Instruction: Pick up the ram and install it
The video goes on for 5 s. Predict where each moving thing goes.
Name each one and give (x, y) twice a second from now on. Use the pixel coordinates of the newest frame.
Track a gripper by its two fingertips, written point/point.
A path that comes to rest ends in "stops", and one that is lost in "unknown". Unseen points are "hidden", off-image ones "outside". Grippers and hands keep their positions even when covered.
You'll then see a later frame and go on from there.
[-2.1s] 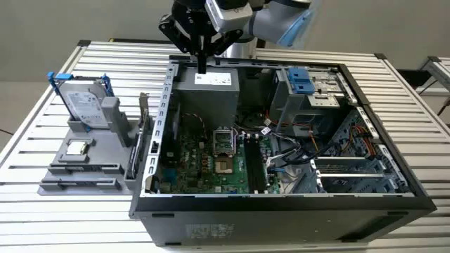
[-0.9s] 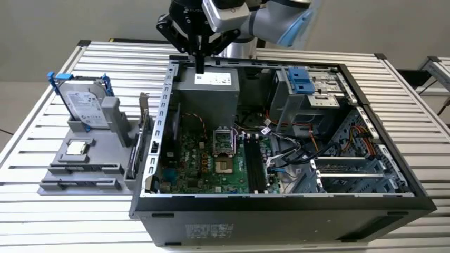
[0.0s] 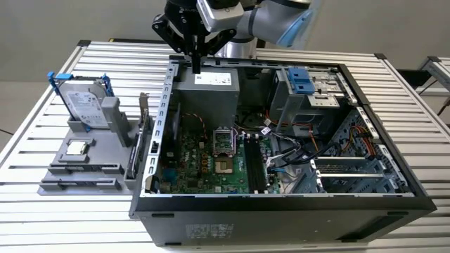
gripper: (198, 71)/(198, 71) (195, 71)/(195, 71) (193, 71)/(193, 71) (191, 71)/(191, 71) (189, 71)/(189, 71) (187, 70)/(187, 70) (184, 70)/(184, 70) (180, 70)/(180, 70) (177, 70)/(177, 70) (173, 70)/(173, 70) (170, 70)/(170, 70)

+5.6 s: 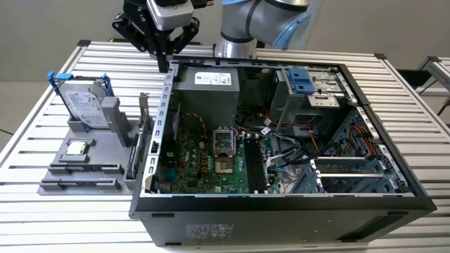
gripper: (166, 70)/(166, 70) (164, 70)/(164, 70) (161, 70)/(161, 70) (158, 70)/(158, 70) (156, 70)/(156, 70) (153, 70)/(153, 70) (150, 69)/(150, 69) (148, 69)/(148, 69) (145, 69)/(145, 69) (142, 69)/(142, 69) (139, 69)/(139, 69)

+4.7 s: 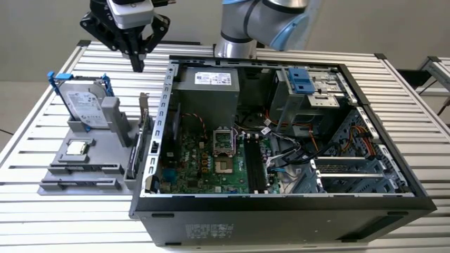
gripper: (141, 69)/(141, 69) (138, 69)/(138, 69) (135, 69)/(135, 69) (133, 69)/(133, 69) (130, 69)/(130, 69) (127, 69)/(127, 69) (124, 69)/(124, 69) (122, 69)/(122, 69) (119, 69)/(119, 69) (116, 69)/(116, 69) (113, 69)/(113, 69)

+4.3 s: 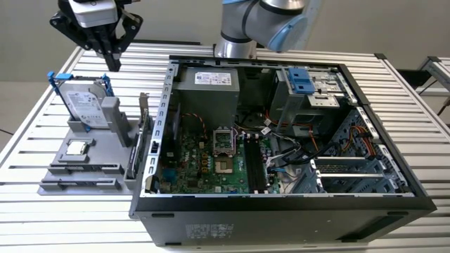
gripper: (117, 69)/(117, 69) (114, 69)/(114, 69) (112, 68)/(112, 68) (109, 68)/(109, 68) (106, 68)/(106, 68) (103, 68)/(103, 68) (100, 68)/(100, 68) (97, 68)/(97, 68) (94, 68)/(94, 68) (92, 68)/(92, 68) (89, 68)/(89, 68)

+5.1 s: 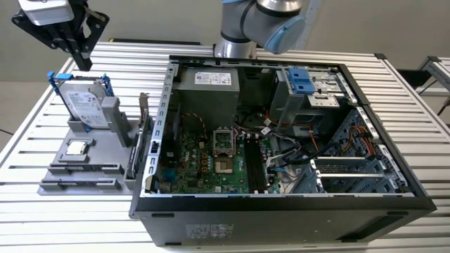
gripper: (88, 68)/(88, 68) (85, 68)/(85, 68) (82, 68)/(82, 68) (79, 68)/(79, 68) (76, 68)/(76, 68) (73, 67)/(73, 67) (70, 67)/(70, 67) (68, 67)/(68, 67) stops

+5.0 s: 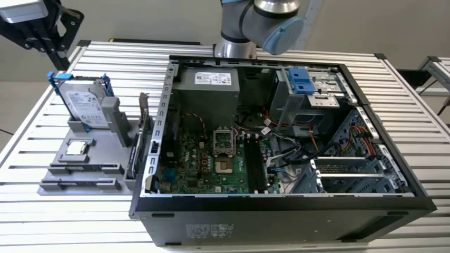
gripper: (65, 67)/(65, 67) (65, 68)/(65, 68) (64, 70)/(64, 70) (63, 71)/(63, 71) (61, 73)/(61, 73) (60, 74)/(60, 74) (59, 75)/(59, 75) (58, 77)/(58, 77) (56, 78)/(56, 78) (55, 80)/(55, 80) (54, 82)/(54, 82)

